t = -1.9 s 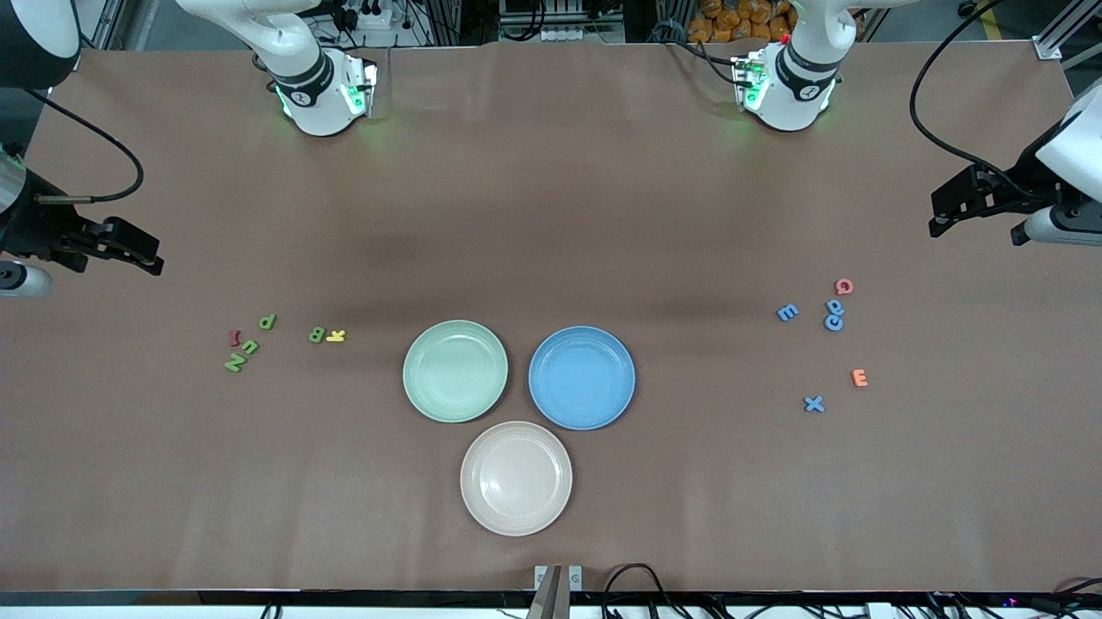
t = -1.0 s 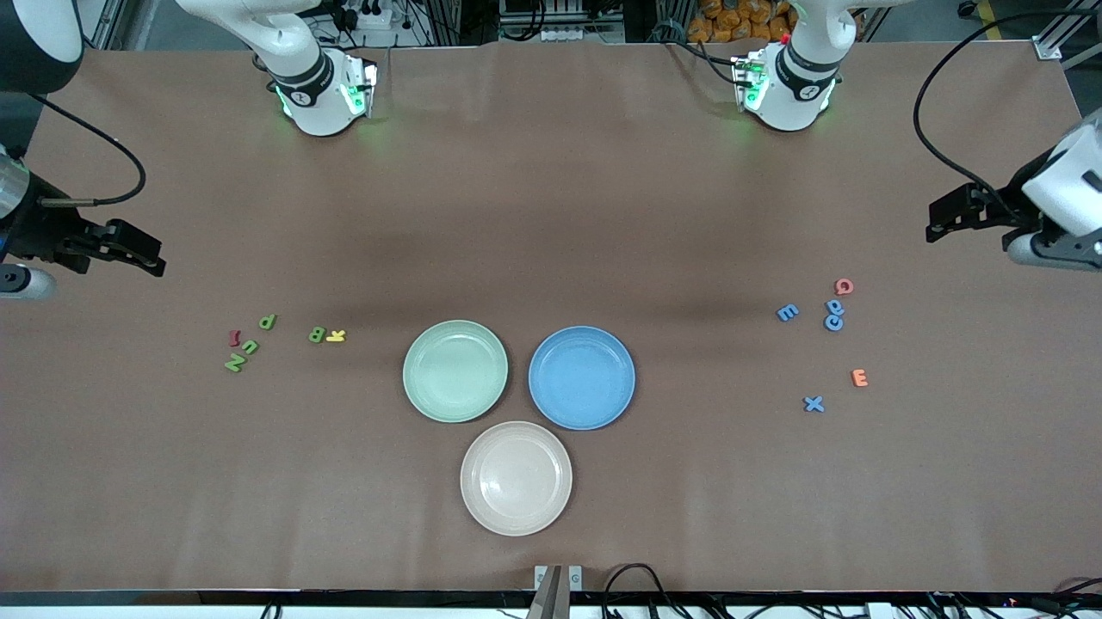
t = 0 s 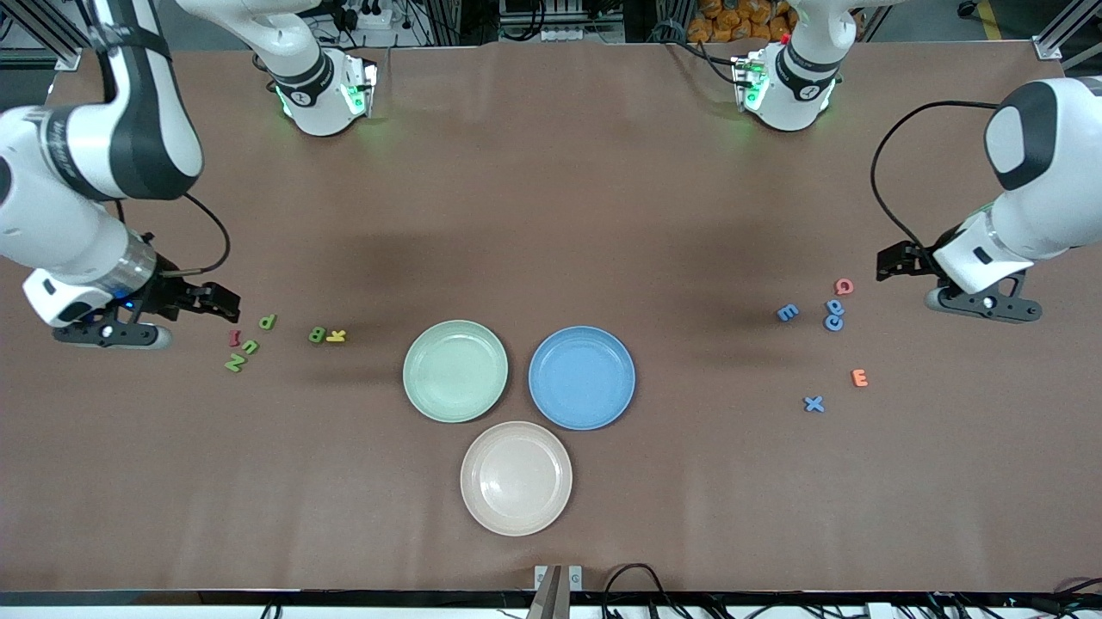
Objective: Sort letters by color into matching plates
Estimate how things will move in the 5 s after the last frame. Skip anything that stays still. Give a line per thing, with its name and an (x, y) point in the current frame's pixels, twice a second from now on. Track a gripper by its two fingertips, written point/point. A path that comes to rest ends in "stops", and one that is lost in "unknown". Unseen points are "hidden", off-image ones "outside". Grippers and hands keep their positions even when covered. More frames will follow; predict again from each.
robot's left gripper: (881, 277)/(937, 286) (881, 288)/(934, 297) (852, 297)/(900, 307) (840, 304)/(886, 314) (821, 316)/(865, 325) (810, 318)/(854, 325) (811, 317)/(854, 325) (818, 320)/(846, 325) (825, 323)/(841, 326) (828, 338)/(846, 340) (788, 345)/(806, 345)
robot's right gripper: (180, 316)/(235, 318) (206, 309)/(253, 315) (216, 313)/(256, 324) (227, 313)/(264, 326) (234, 316)/(270, 330) (243, 314)/(277, 326) (252, 313)/(282, 323) (263, 318)/(274, 322) (266, 319)/(277, 323) (282, 335)/(295, 335) (332, 353)/(346, 351)

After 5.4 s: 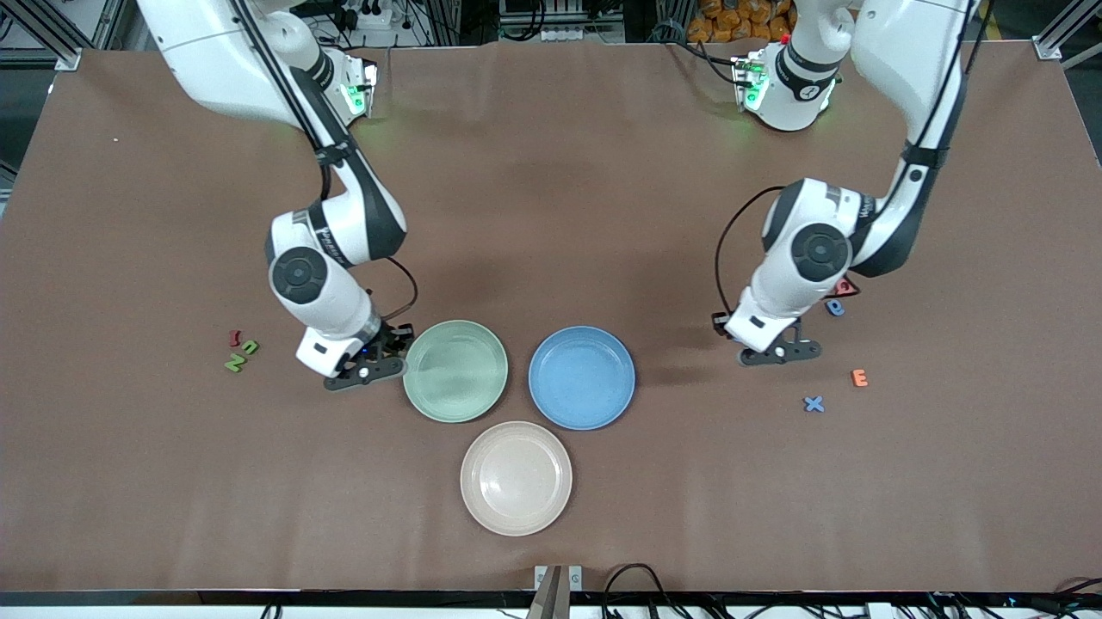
robot's left gripper: (727, 335)/(745, 332) (670, 331)/(687, 326) (639, 347)/(655, 341) (603, 348)/(617, 339) (586, 347)/(608, 332) (595, 351)/(635, 329) (634, 348)/(678, 332) (687, 339)/(731, 325) (724, 336)/(765, 319) (786, 346)/(824, 323) (810, 345)/(844, 321)
robot's right gripper: (386, 359)/(399, 355) (425, 358)/(439, 354) (405, 367)/(447, 353) (348, 393)/(392, 372) (272, 396)/(321, 381) (226, 385)/(274, 391) (201, 371)/(245, 384) (199, 371)/(242, 381) (210, 370)/(252, 380) (211, 368)/(252, 377) (213, 360)/(253, 370)

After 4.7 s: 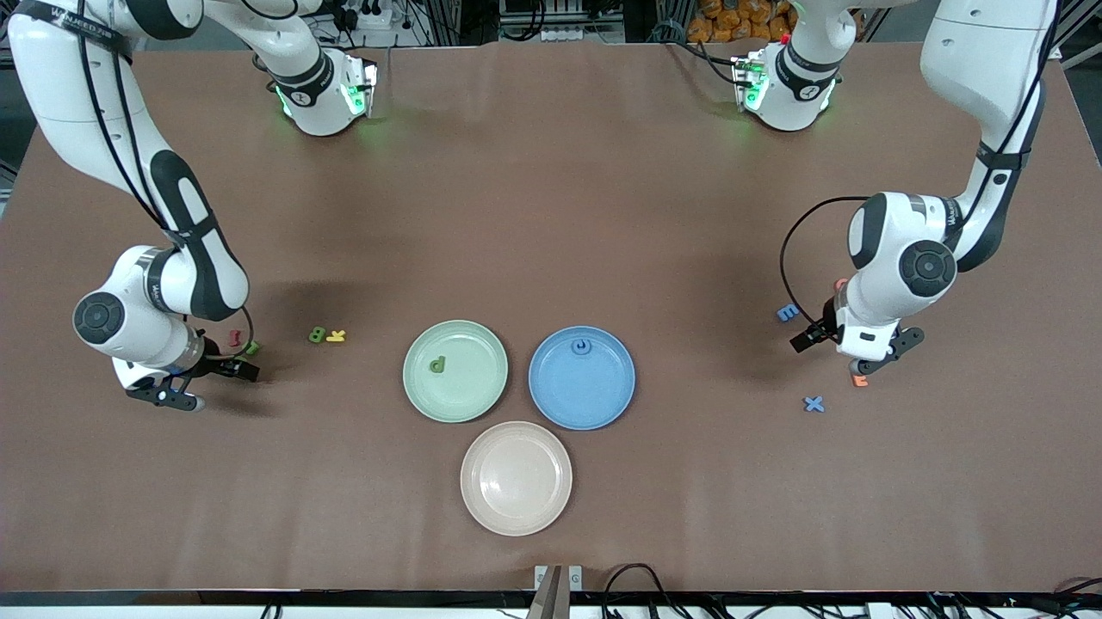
robot's left gripper: (799, 345)/(835, 322) (813, 341)/(847, 318) (816, 333)/(849, 310) (816, 333)/(849, 309) (814, 331)/(847, 307) (811, 329)/(844, 306) (817, 325)/(836, 312) (820, 323)/(831, 315) (797, 338)/(807, 330) (727, 343)/(736, 334) (651, 348)/(659, 337)
robot's right gripper: (211, 367)/(252, 376) (213, 358)/(254, 368) (222, 359)/(251, 366) (227, 363)/(245, 367) (227, 365)/(243, 368) (232, 369)/(248, 372) (250, 373)/(264, 377) (310, 374)/(324, 379) (381, 361)/(395, 367) (430, 349)/(444, 355) (424, 349)/(452, 359)

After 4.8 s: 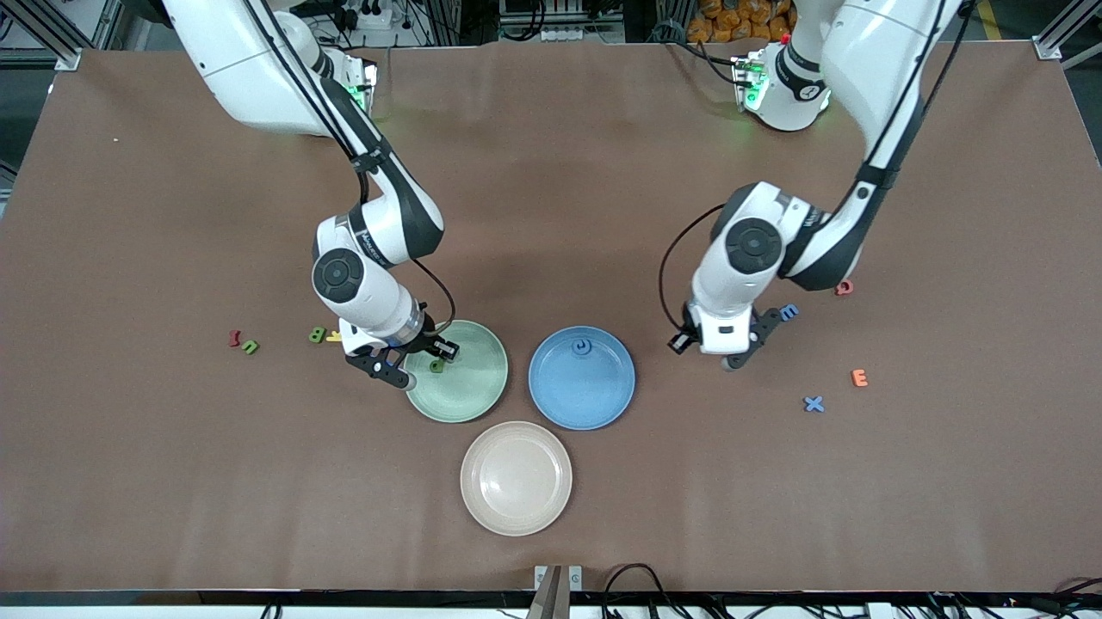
robot's left gripper: (681, 345)/(689, 335) (633, 353)/(640, 342) (616, 357)/(623, 346) (594, 367)/(601, 357) (579, 370)/(592, 354) (613, 383)/(648, 357) (686, 392)/(724, 370) (754, 381)/(799, 374) (792, 376)/(838, 379) (804, 392)/(850, 396) (802, 398)/(848, 402)
robot's right gripper: (434, 349)/(452, 357) (398, 348)/(439, 361) (343, 365)/(383, 378) (289, 368)/(328, 381) (250, 357)/(290, 370) (238, 349)/(278, 361) (237, 347)/(276, 358) (238, 346)/(274, 355) (244, 347)/(272, 353) stops

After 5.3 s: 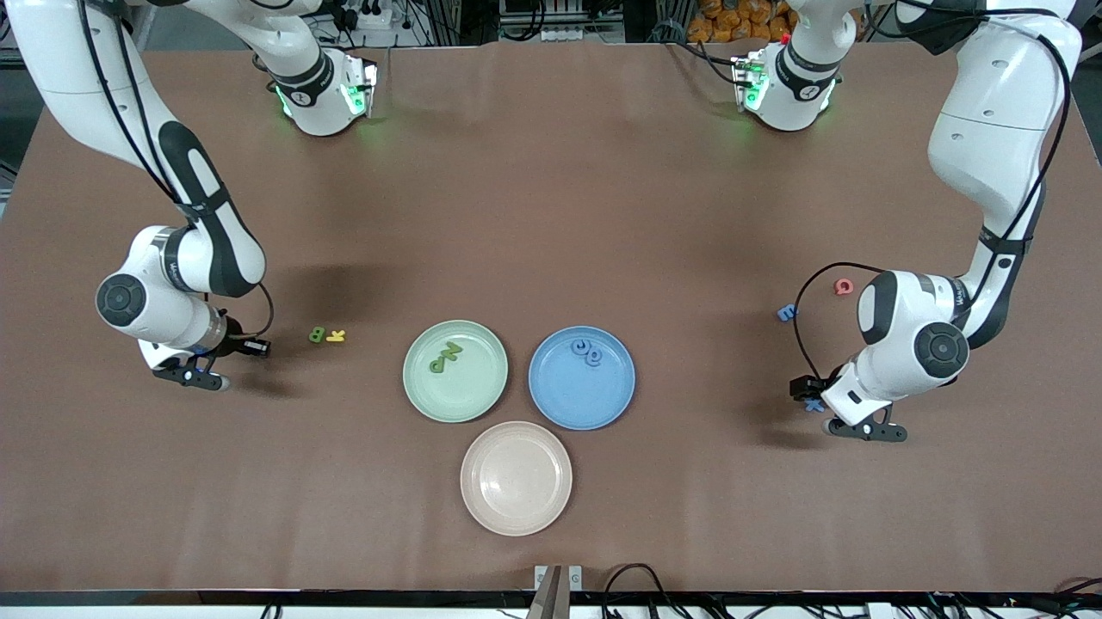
blue letter X: (813, 404) (813, 404) (814, 404) (813, 406) (800, 409) (780, 406) hidden hidden hidden hidden hidden
robot's left gripper: (798, 397)/(843, 402) (797, 398)/(843, 402) (805, 402)/(830, 402) (805, 404)/(822, 404) (797, 408)/(813, 407) (758, 402)/(775, 400) (710, 388)/(726, 384) (677, 376)/(693, 370) (643, 360)/(658, 353) (602, 343)/(617, 336) (569, 340)/(584, 332)
robot's right gripper: (253, 349)/(265, 352) (254, 351)/(266, 354) (272, 354)/(284, 356) (326, 358)/(337, 361) (385, 358)/(397, 361) (422, 364)/(435, 367) (405, 362)/(445, 371) (351, 359)/(394, 368) (305, 342)/(348, 352) (276, 338)/(319, 347) (274, 333)/(315, 342)

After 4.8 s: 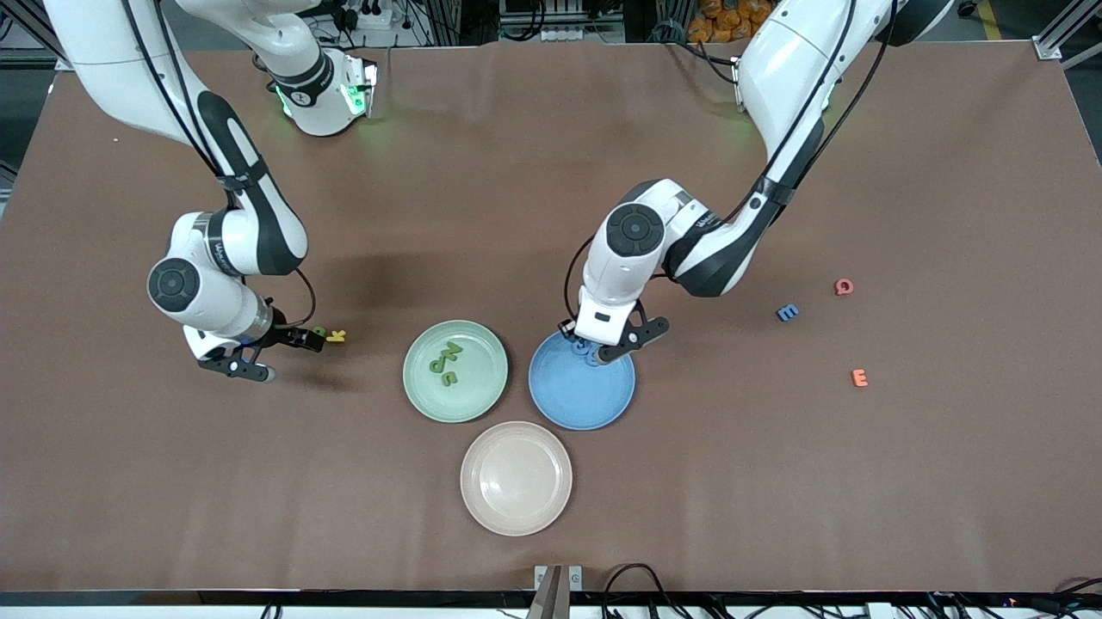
robot's left gripper: (580, 338)/(595, 331) (567, 341)/(584, 331) (580, 354)/(618, 329) (622, 357)/(662, 334) (673, 353)/(716, 337) (712, 339)/(757, 327) (721, 313)/(766, 306) (749, 305)/(795, 304) (776, 307)/(823, 316) (777, 316)/(824, 329) (773, 314)/(819, 331)

